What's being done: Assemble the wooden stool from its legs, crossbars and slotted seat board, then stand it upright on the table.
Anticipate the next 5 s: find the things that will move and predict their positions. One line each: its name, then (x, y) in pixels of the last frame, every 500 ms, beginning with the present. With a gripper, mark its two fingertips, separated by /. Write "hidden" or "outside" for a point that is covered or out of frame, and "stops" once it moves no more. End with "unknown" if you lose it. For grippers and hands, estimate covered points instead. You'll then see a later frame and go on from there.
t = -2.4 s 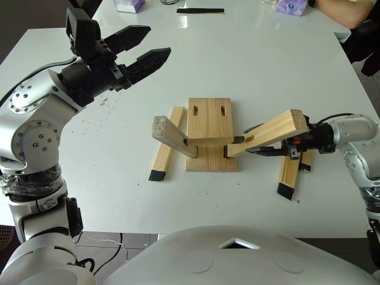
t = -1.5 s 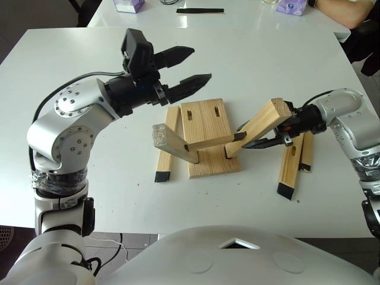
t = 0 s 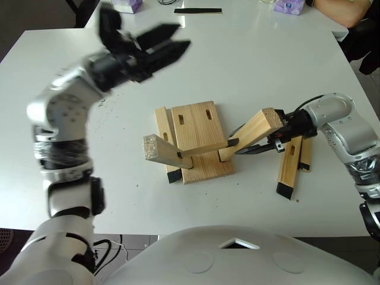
slotted wooden seat board: (201, 141) (208, 141) (216, 141) (221, 134) (210, 135) (206, 133) (208, 128) stops
wooden leg with black tip: (169, 153) (178, 152) (186, 151) (193, 139) (179, 141) (171, 140) (172, 131) (172, 126) stops
wooden leg with black tip: (250, 135) (259, 134) (267, 133) (271, 127) (257, 129) (249, 130) (249, 125) stops
short wooden crossbar: (208, 148) (216, 148) (225, 147) (230, 138) (216, 139) (209, 139) (210, 133) (209, 129) stops
wooden leg with black tip: (168, 144) (169, 144) (171, 143) (171, 143) (169, 144) (169, 144) (170, 144) (167, 144) (160, 146) (154, 147) (150, 148)
left gripper: (180, 25)/(191, 42) (181, 69)/(189, 90) (182, 114)/(187, 139) (181, 121)/(188, 145) (179, 130)/(184, 152) (180, 137)/(184, 157) (175, 123)/(181, 142) (168, 113)/(174, 132) (163, 115)/(172, 135) (159, 117)/(169, 138) (167, 112)/(178, 132)
right gripper: (229, 136)/(235, 153) (237, 135)/(243, 152) (245, 134)/(250, 152) (250, 128)/(254, 145) (237, 130)/(241, 146) (230, 130)/(234, 147) (232, 125)/(234, 143) (234, 124)/(235, 144) (239, 130)/(240, 151) (245, 136)/(245, 157) (244, 147)/(246, 168)

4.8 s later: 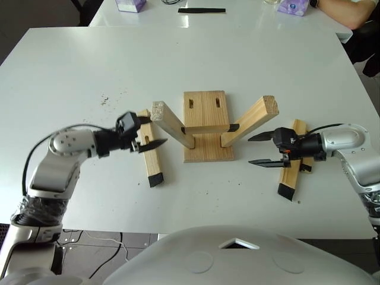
slotted wooden seat board: (207, 126) (208, 126) (206, 132) (198, 130) (196, 129) (205, 132) (213, 135) (218, 138) (216, 137) (213, 137) (212, 139)
wooden leg with black tip: (173, 126) (174, 128) (196, 142) (212, 135) (228, 131) (244, 131) (261, 131) (274, 127) (276, 120) (266, 105) (252, 87)
wooden leg with black tip: (249, 122) (251, 122) (261, 112) (245, 93) (238, 81) (242, 80) (247, 80) (249, 78) (243, 74) (224, 74) (197, 76)
short wooden crossbar: (210, 129) (211, 130) (227, 132) (225, 118) (228, 109) (238, 109) (247, 110) (255, 108) (254, 104) (241, 97) (223, 89)
left gripper: (157, 119)/(168, 140) (183, 102)/(194, 122) (210, 110)/(223, 128) (205, 100)/(218, 116) (198, 97)/(209, 113) (185, 105)/(193, 124) (173, 114)/(177, 134) (171, 113)/(173, 136) (176, 100)/(182, 121) (180, 102)/(187, 122) (183, 116)/(187, 137)
right gripper: (248, 140)/(248, 162) (239, 156)/(242, 178) (234, 159)/(236, 178) (241, 143)/(240, 162) (245, 136)/(242, 155) (244, 142)/(243, 161) (244, 148)/(243, 168) (247, 150)/(247, 170) (246, 148)/(247, 168) (242, 140)/(242, 160) (239, 128)/(238, 148)

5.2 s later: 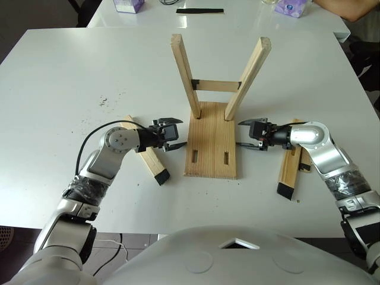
wooden leg with black tip: (186, 77) (182, 82) (179, 85) stops
short wooden crossbar: (216, 86) (213, 89) (210, 92) stops
wooden leg with black tip: (292, 159) (292, 159) (292, 161) (294, 169) (293, 170) (293, 170) (293, 170) (291, 172) stops
short wooden crossbar: (308, 151) (308, 151) (308, 152) (309, 153) (309, 152) (309, 152) (309, 152) (308, 152) (305, 150) (305, 101) (285, 66)
left gripper: (183, 122)/(187, 142) (179, 122)/(184, 143) (174, 125)/(182, 145) (167, 134)/(181, 151) (173, 137)/(186, 153) (171, 135)/(185, 152) (169, 139)/(184, 155) (172, 141)/(186, 157) (172, 139)/(185, 155) (166, 124)/(182, 140) (187, 86)/(206, 112)
right gripper: (238, 123)/(236, 143) (250, 123)/(245, 142) (268, 126)/(261, 142) (309, 141)/(305, 141) (283, 132)/(279, 132) (290, 118)/(286, 117) (305, 134)/(301, 135) (297, 153)/(295, 156) (294, 156)/(294, 163) (299, 113)/(301, 122) (289, 83)/(291, 98)

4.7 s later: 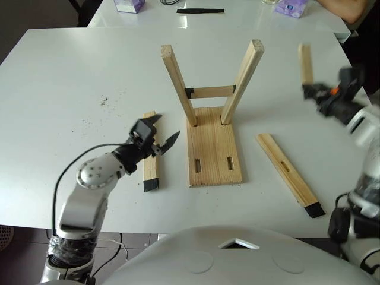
wooden leg with black tip: (150, 151) (150, 151) (150, 151) (150, 151) (150, 151) (150, 151) (152, 150) (154, 150) (154, 155) (154, 160) (156, 160)
short wooden crossbar: (307, 70) (271, 63) (237, 70) (217, 90) (213, 93) (151, 114) (125, 131) (132, 134) (136, 138) (140, 144) (148, 142)
left gripper: (162, 115)/(180, 131) (204, 66)/(223, 99) (234, 51)/(250, 92) (239, 75)/(248, 105) (233, 81)/(239, 97) (164, 104)/(170, 117) (137, 124)/(141, 135) (145, 128)/(147, 139) (149, 133)/(151, 144) (154, 140)/(155, 151) (160, 137)/(162, 147)
right gripper: (303, 85)/(305, 95) (279, 81)/(282, 100) (254, 86)/(259, 107) (237, 96)/(242, 114) (233, 95)/(236, 115) (242, 97)/(241, 117) (243, 102)/(240, 120) (239, 107)/(236, 125) (237, 111)/(235, 128) (236, 113)/(234, 131) (231, 117)/(229, 134)

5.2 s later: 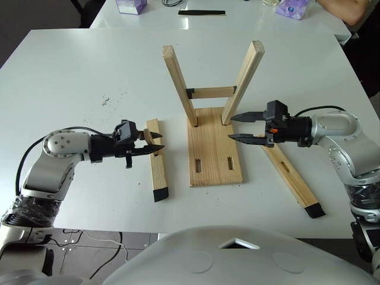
wooden leg with black tip: (157, 160) (157, 161) (157, 156) (157, 154) (157, 154) (157, 154) (152, 152) (146, 149) (141, 147) (141, 147) (147, 136)
short wooden crossbar: (151, 142) (149, 144) (146, 140) (145, 140) (145, 140) (145, 140) (141, 136) (138, 133) (135, 131) (134, 129) (133, 115)
left gripper: (163, 136)/(165, 146) (159, 145)/(163, 155) (155, 136)/(163, 148) (143, 106)/(154, 121) (149, 83)/(162, 96) (124, 21)/(142, 37) (123, 63)/(138, 79) (121, 106)/(133, 121) (119, 142)/(131, 159) (127, 137)/(137, 154) (134, 135)/(142, 150)

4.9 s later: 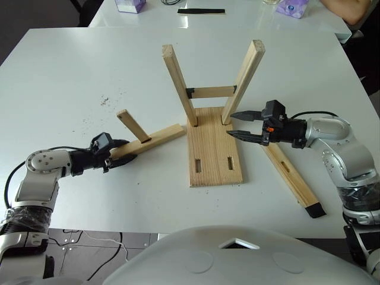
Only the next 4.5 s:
wooden leg with black tip: (242, 83) (245, 83) (249, 84) (249, 84) (249, 84) (249, 84) (249, 84) (249, 84) (249, 84) (246, 79)
wooden leg with black tip: (179, 86) (183, 84) (186, 83) (187, 83) (187, 83) (187, 83) (187, 83) (187, 83) (187, 83) (185, 80)
short wooden crossbar: (210, 92) (214, 91) (217, 91) (218, 91) (218, 91) (218, 91) (218, 91) (218, 91) (218, 91) (216, 87)
wooden leg with black tip: (140, 146) (173, 97) (206, 49) (243, 56) (257, 62) (264, 59) (298, 55) (283, 118) (265, 140) (259, 144)
short wooden crossbar: (133, 126) (132, 72) (131, 19) (138, 29) (155, 53) (163, 58) (219, 40) (228, 119) (221, 143) (217, 148)
left gripper: (130, 142)/(138, 155) (148, 108)/(161, 129) (166, 73)/(185, 103) (183, 86)/(200, 116) (194, 93)/(207, 122) (200, 89)/(211, 118) (173, 115)/(183, 138) (167, 134)/(178, 153) (172, 139)/(182, 159) (171, 138)/(182, 157)
right gripper: (230, 116)/(226, 131) (229, 93)/(230, 119) (228, 71)/(234, 107) (220, 63)/(229, 101) (211, 67)/(222, 107) (212, 79)/(214, 106) (252, 68)/(250, 89) (253, 123)/(255, 143) (242, 140)/(244, 159) (239, 142)/(239, 160)

